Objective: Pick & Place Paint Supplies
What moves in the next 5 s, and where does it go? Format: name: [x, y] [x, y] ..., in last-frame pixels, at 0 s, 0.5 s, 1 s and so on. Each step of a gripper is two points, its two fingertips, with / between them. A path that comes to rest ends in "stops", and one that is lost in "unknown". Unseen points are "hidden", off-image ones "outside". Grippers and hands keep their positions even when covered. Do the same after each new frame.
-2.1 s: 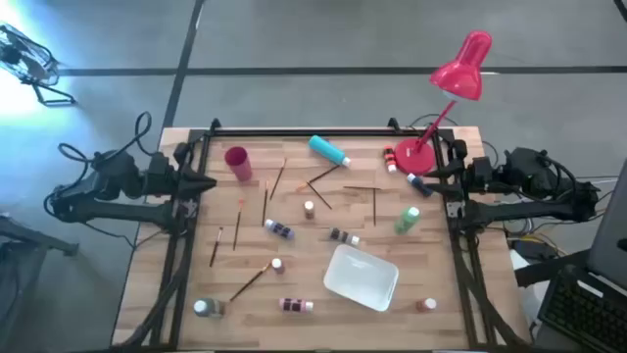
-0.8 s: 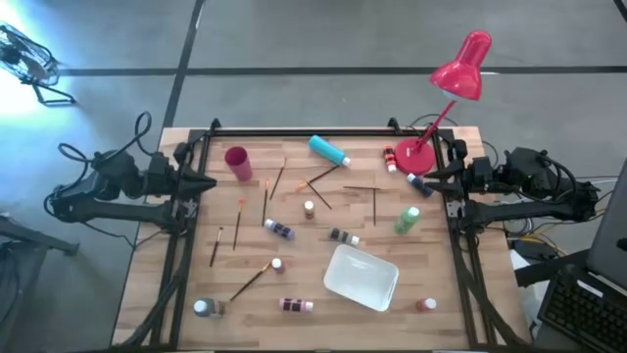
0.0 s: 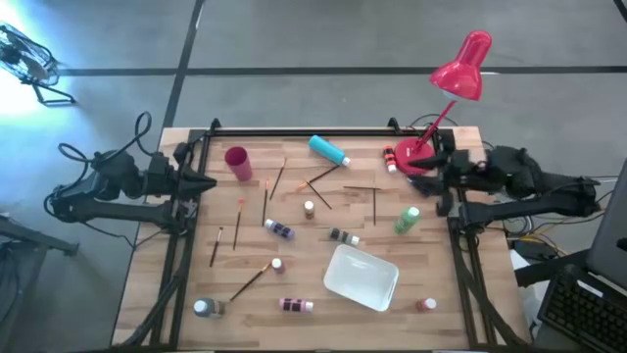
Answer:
thin dark paintbrush: [365, 188] [365, 188] [365, 188] [365, 188] [365, 188] [365, 188] [365, 188] [366, 188] [367, 187] [368, 176] [359, 157]
robot's right gripper: [402, 176]/[403, 165] [385, 186]/[387, 176] [382, 182]/[385, 173] [384, 184]/[387, 174] [383, 192]/[385, 184] [384, 188]/[387, 179] [384, 190]/[386, 182] [384, 197]/[386, 188] [386, 188]/[386, 187] [385, 181]/[385, 181] [374, 166]/[374, 166]

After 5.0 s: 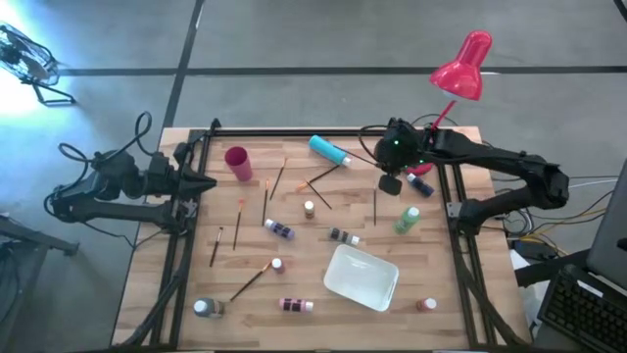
thin dark paintbrush: [360, 157] [352, 154] [339, 150] [331, 153] [324, 159] [322, 161] [322, 161] [320, 164] [317, 167] [312, 168] [305, 167]
robot's left gripper: [232, 186]/[232, 188] [232, 186]/[232, 188] [232, 183]/[231, 186] [236, 186]/[236, 188] [261, 179]/[262, 181] [277, 163]/[277, 164] [295, 156]/[295, 159] [308, 154]/[308, 155] [315, 155]/[315, 154] [319, 155]/[318, 155] [319, 159]/[318, 158]
robot's right gripper: [375, 166]/[375, 166] [368, 157]/[368, 157] [357, 146]/[357, 146] [346, 145]/[346, 145] [343, 150]/[343, 150] [342, 154]/[342, 154] [344, 151]/[344, 151] [343, 152]/[343, 152] [340, 155]/[340, 155] [331, 153]/[331, 153] [325, 151]/[325, 151]

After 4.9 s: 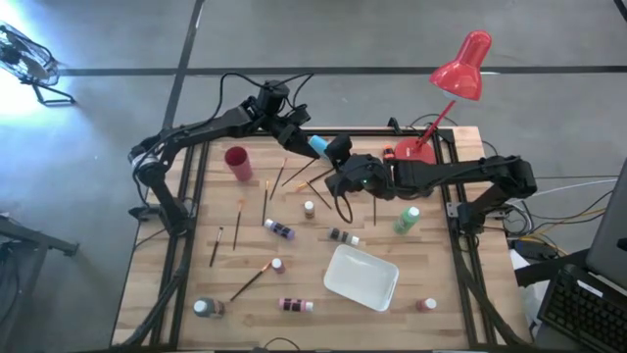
thin dark paintbrush: [306, 168] [303, 165] [303, 165] [295, 150] [287, 135] [256, 126] [241, 136] [232, 138] [226, 144] [230, 147] [233, 149]
robot's left gripper: [319, 158]/[318, 158] [319, 161]/[318, 161] [318, 162]/[318, 161] [318, 157]/[317, 157] [297, 127]/[297, 127] [259, 115]/[259, 115] [251, 124]/[251, 125] [236, 125]/[237, 125] [231, 133]/[231, 133] [234, 136]/[234, 137] [236, 138]/[237, 139]
robot's right gripper: [326, 151]/[326, 151] [322, 149]/[322, 149] [322, 150]/[322, 150] [340, 149]/[341, 140] [367, 147]/[375, 135] [368, 145]/[374, 136] [360, 141]/[369, 130] [360, 139]/[367, 129] [360, 133]/[370, 123] stops

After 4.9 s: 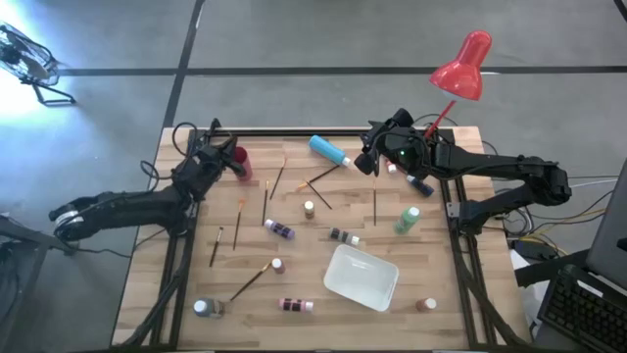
thin dark paintbrush: [233, 149] [234, 151] [236, 154] [238, 161] hidden hidden hidden hidden hidden hidden hidden
robot's left gripper: [236, 138]/[237, 138] [238, 140]/[238, 141] [240, 143]/[240, 144] [239, 142]/[243, 144] [243, 122]/[249, 126] [268, 133]/[272, 140] [283, 141]/[285, 150] [294, 152]/[292, 160] [298, 163]/[296, 170] [301, 160]/[304, 166] [302, 153]/[308, 156]

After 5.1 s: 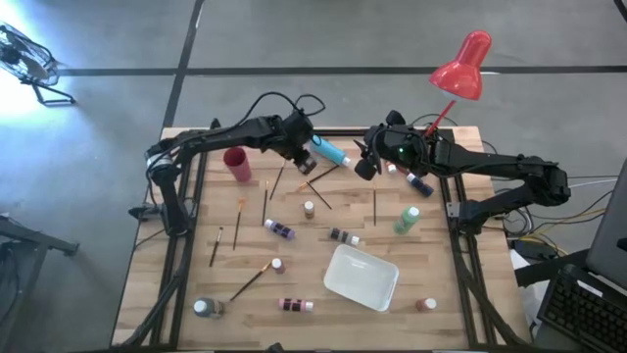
small black-handled paintbrush: [316, 193] [316, 193] [316, 193] [316, 193] [316, 193] [316, 193] [316, 193] [319, 189] [312, 173] [284, 150] [256, 143]
robot's left gripper: [301, 155]/[305, 161] [300, 166]/[297, 173] [300, 167]/[298, 173] [302, 174]/[299, 179] [304, 174]/[301, 179] [303, 176]/[301, 181] [305, 177]/[303, 180] [303, 180]/[303, 181] [305, 166]/[305, 166] [275, 134]/[275, 134] [219, 121]/[219, 122]

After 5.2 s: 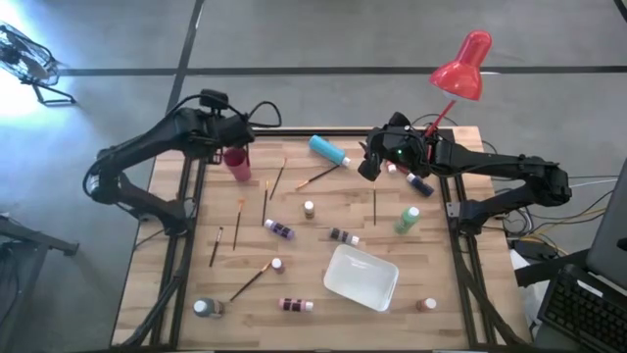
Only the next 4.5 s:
robot's left gripper: [216, 119]/[216, 119] [207, 115]/[207, 115] [206, 128]/[206, 128] [221, 133]/[221, 133] [228, 138]/[228, 138] [227, 143]/[225, 144] [227, 142]/[225, 143] [227, 139]/[227, 141] [273, 160]/[275, 162] [298, 158]/[300, 162]

